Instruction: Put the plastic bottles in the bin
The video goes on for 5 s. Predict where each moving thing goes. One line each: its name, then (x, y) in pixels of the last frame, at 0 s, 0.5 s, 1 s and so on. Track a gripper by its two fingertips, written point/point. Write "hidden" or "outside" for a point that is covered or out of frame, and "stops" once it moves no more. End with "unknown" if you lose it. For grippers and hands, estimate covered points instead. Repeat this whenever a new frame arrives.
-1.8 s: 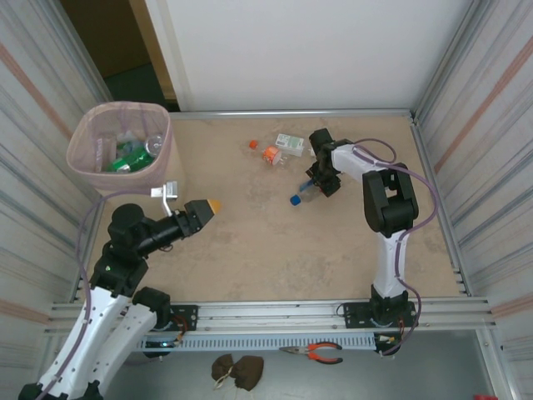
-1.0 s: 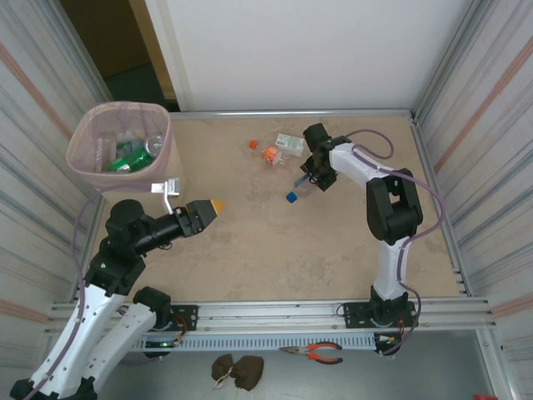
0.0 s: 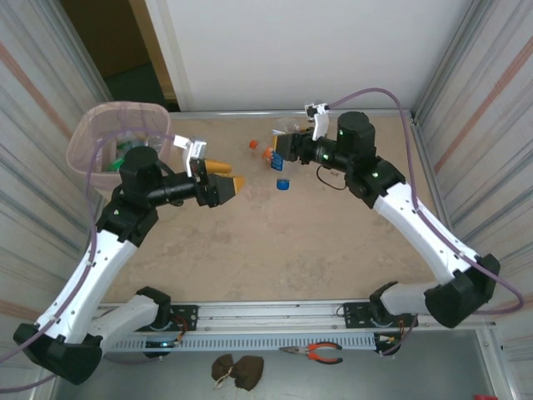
clear bottle with blue cap and blue label: (284, 152) (272, 164) (269, 167) (266, 169) (250, 166) (182, 140) (114, 114) (109, 111) (122, 119) (134, 122) (139, 122)
robot's left gripper: (232, 169)/(243, 182) (251, 159)/(254, 191) (276, 175)/(272, 208) (275, 180)/(272, 203) (266, 167)/(269, 188) (170, 111)/(185, 117) (107, 118)/(120, 112) (107, 118)/(113, 106) (121, 125)/(130, 107) (105, 120)/(117, 100) (134, 98)/(138, 93)
robot's right gripper: (274, 138)/(285, 134) (263, 165)/(267, 148) (257, 182)/(257, 157) (258, 187)/(257, 158) (278, 179)/(289, 138) (288, 169)/(306, 134) (282, 169)/(301, 135) (281, 169)/(300, 136) (284, 169)/(304, 136) stops

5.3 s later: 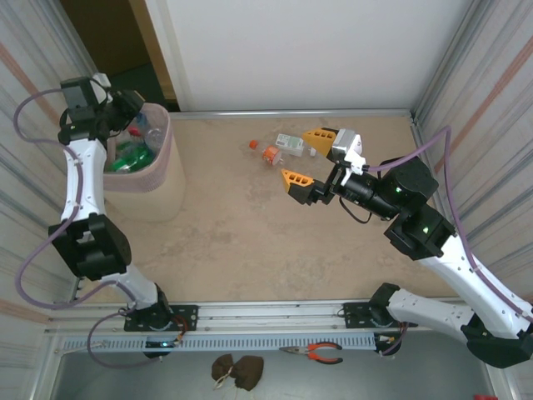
clear bottle with orange cap and orange label: (269, 153) (269, 153) (269, 153) (269, 153) (269, 153) (269, 153) (269, 153) (269, 152) (268, 156) (260, 173) (255, 201)
robot's left gripper: (137, 105)/(141, 100) (125, 115)/(128, 110) (122, 119)/(127, 112) (123, 119)/(130, 109) (134, 128)/(142, 121) (139, 135)/(147, 128) (140, 136)/(147, 128) (140, 136)/(148, 128) (142, 136)/(150, 129) (174, 134)/(183, 132) (210, 155)/(219, 163)
robot's right gripper: (285, 169)/(304, 137) (284, 169)/(303, 137) (283, 167)/(303, 136) (293, 140)/(314, 130) (287, 140)/(305, 137) (272, 156)/(287, 145) (269, 161)/(283, 150) (272, 166)/(285, 156) (273, 172)/(283, 162) (270, 183)/(277, 166) (274, 204)/(270, 183)

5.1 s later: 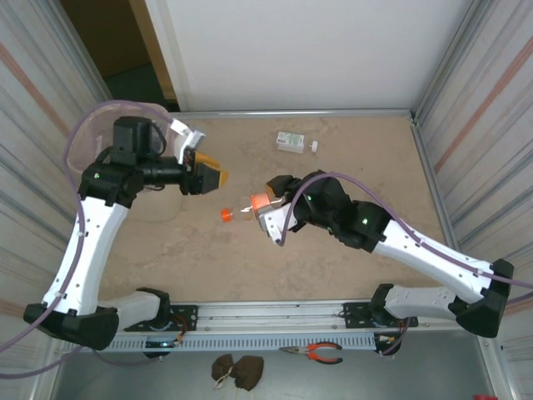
clear bottle with orange cap and orange label: (254, 206) (254, 214) (252, 215) (246, 208) (239, 201) (180, 149) (128, 118) (107, 119) (99, 133) (102, 149) (102, 151)
robot's left gripper: (219, 166)/(227, 176) (246, 196)/(251, 212) (265, 210)/(269, 226) (266, 211)/(268, 225) (254, 200)/(258, 213) (184, 139)/(196, 146) (118, 111)/(131, 109) (99, 115)/(113, 112) (90, 127)/(106, 125) (84, 133)/(110, 133) (90, 104)/(111, 105)
robot's right gripper: (273, 207)/(268, 187) (271, 208)/(261, 196) (271, 206)/(261, 196) (271, 207)/(260, 196) (282, 208)/(272, 189) (286, 211)/(288, 183) (288, 202)/(299, 171) (297, 174)/(319, 152) stops

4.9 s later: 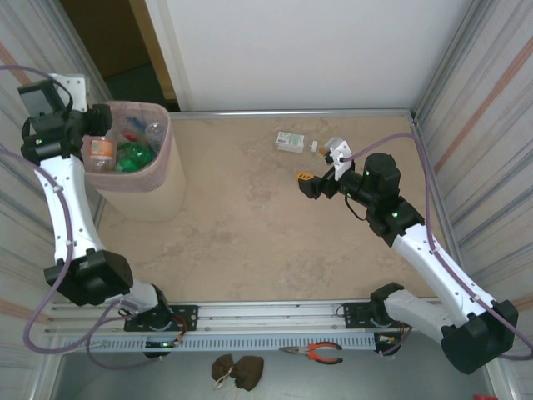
clear bottle with orange cap and orange label: (102, 151) (103, 153) (102, 158) (100, 158) (100, 161) (101, 162) (101, 162) hidden hidden hidden hidden
robot's left gripper: (83, 110)/(105, 111) (105, 116)/(120, 117) (97, 123)/(112, 124) (88, 144)/(102, 143) (89, 157)/(101, 155) (89, 147)/(104, 144) (111, 140)/(126, 137) (155, 145)/(168, 146) (160, 143)/(174, 145) (170, 140)/(183, 142) (175, 141)/(188, 143)
robot's right gripper: (299, 172)/(320, 151) (298, 172)/(318, 153) (297, 173)/(317, 153) (297, 174)/(316, 154) (297, 174)/(316, 154) (297, 166)/(317, 148) (314, 145)/(335, 144) (312, 149)/(332, 142) (302, 149)/(316, 132) (295, 143)/(305, 122) (290, 151)/(297, 132)

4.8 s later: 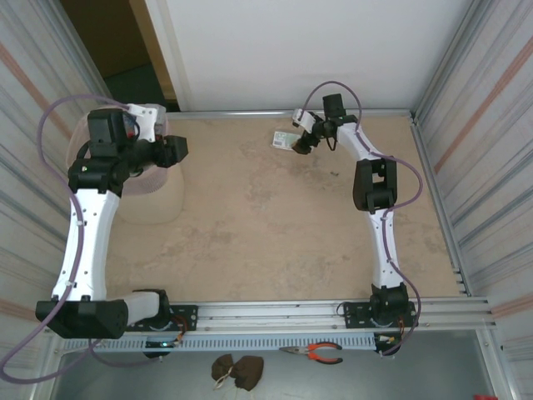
square clear bottle with white cap: (292, 143) (288, 148) (282, 154) (270, 155) (257, 148) (253, 142) (254, 140) (255, 140) (255, 142) (256, 145) (206, 141)
robot's left gripper: (175, 141)/(188, 143) (175, 141)/(188, 143) (178, 139)/(192, 142) (191, 140)/(207, 142) (204, 144)/(221, 139) (230, 140)/(245, 133) (238, 139)/(253, 131) (233, 134)/(247, 126) (237, 132)/(249, 125) (235, 134)/(247, 128) (185, 107)/(204, 106)
robot's right gripper: (292, 145)/(300, 126) (289, 156)/(294, 141) (287, 165)/(289, 156) (279, 167)/(284, 157) (258, 164)/(265, 152) (256, 161)/(264, 148) (259, 157)/(268, 145) (257, 158)/(266, 145) (258, 157)/(267, 144) (254, 164)/(270, 141) (269, 175)/(286, 149)

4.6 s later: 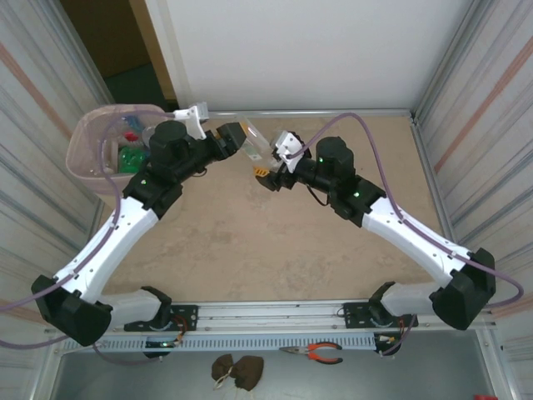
square clear bottle with white cap: (256, 145) (193, 140) (131, 136) (127, 155) (130, 158) (130, 158) (132, 161) stops
robot's left gripper: (231, 133)/(245, 128) (171, 105)/(192, 104) (105, 121)/(131, 120) (110, 141)/(134, 139) (123, 156)/(145, 154) (122, 155)/(149, 153) (133, 137)/(144, 136) (138, 146)/(147, 145) (119, 121)/(140, 120) (127, 177)/(152, 174) (131, 228)/(157, 210)
robot's right gripper: (256, 166)/(272, 141) (271, 176)/(289, 149) (274, 179)/(292, 153) (274, 180)/(292, 153) (274, 180)/(292, 153) (273, 182)/(291, 156) (273, 183)/(290, 157) (273, 184)/(290, 158) (280, 180)/(301, 155) (329, 177)/(358, 166) (350, 196)/(379, 193)

